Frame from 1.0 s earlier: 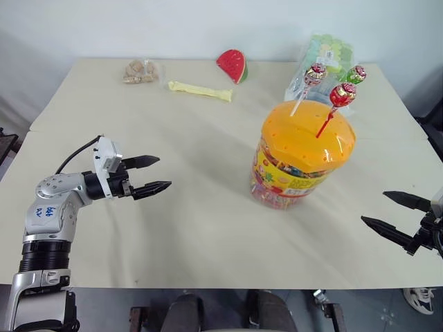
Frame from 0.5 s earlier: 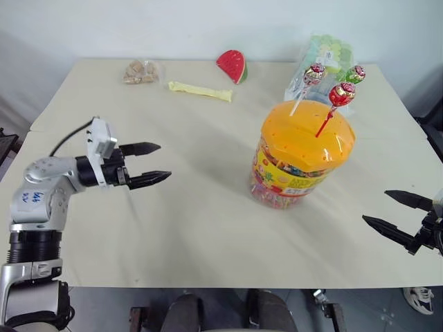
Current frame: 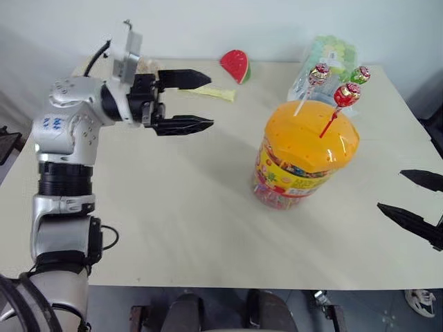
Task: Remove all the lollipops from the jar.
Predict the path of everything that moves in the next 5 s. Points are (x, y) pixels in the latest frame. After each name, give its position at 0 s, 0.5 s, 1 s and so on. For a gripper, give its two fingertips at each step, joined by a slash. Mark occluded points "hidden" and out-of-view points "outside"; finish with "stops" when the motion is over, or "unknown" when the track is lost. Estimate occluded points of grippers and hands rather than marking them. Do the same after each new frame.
lollipop with white stick: (313, 87) (320, 88) (320, 86) (319, 38) (205, 94) (116, 169) (105, 178) stops
red lollipop: (341, 107) (349, 108) (349, 108) (347, 108) (340, 105) (345, 106) (345, 106) (345, 106) (348, 106) (348, 102) (358, 87)
green lollipop: (354, 86) (363, 86) (363, 86) (361, 86) (353, 84) (358, 85) (359, 85) (359, 85) (363, 86) (359, 84) hidden
left gripper: (212, 80)/(214, 122) (302, 82)/(301, 118) (315, 81)/(321, 102) (335, 17)/(340, 24) (212, 86)/(214, 91) (119, 164)/(122, 167) (107, 161)/(118, 173) (193, 89)/(208, 116) (305, 85)/(298, 127) (352, 97)/(346, 136) (366, 88)/(369, 100)
right gripper: (399, 172)/(377, 204) (408, 155)/(378, 189) (431, 144)/(394, 176) (442, 133)/(403, 166) (411, 148)/(384, 188) (395, 145)/(374, 185) (394, 146)/(374, 185) (406, 142)/(383, 182) (418, 145)/(390, 184) (433, 150)/(398, 187) (440, 152)/(403, 190)

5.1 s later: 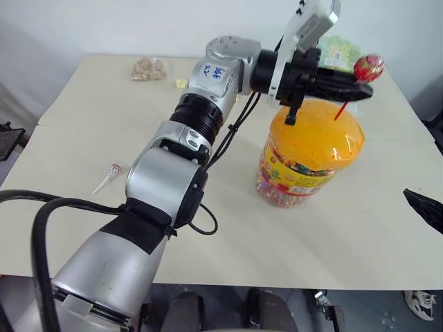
lollipop with white stick: (108, 177) (105, 178) (102, 180) (101, 180) (99, 180) (98, 181) (95, 182) (93, 183) stops
red lollipop: (361, 84) (268, 108) (163, 158) (155, 191) (152, 192) (150, 193) (148, 194) stops
green lollipop: hidden (358, 84) (356, 83) (353, 83) (350, 81) (347, 80) (352, 62) (358, 44) (397, 104) (389, 174) (374, 188)
left gripper: (368, 86)/(373, 93) (273, 107)/(277, 113) (165, 155)/(168, 161) (152, 176)/(159, 184) (158, 130)/(172, 152) (204, 80)/(199, 120) (201, 84)/(197, 124) (199, 88)/(194, 127) (191, 105)/(189, 137) (182, 114)/(184, 142) (169, 115)/(174, 142)
right gripper: (442, 152)/(404, 191) (440, 138)/(401, 176) (430, 127)/(392, 165) (411, 123)/(387, 162) (425, 106)/(395, 142) (379, 75)/(356, 102) (363, 58)/(348, 75) (347, 40)/(340, 48) (385, 101)/(380, 106) (384, 169)/(379, 172) (393, 157)/(375, 169)

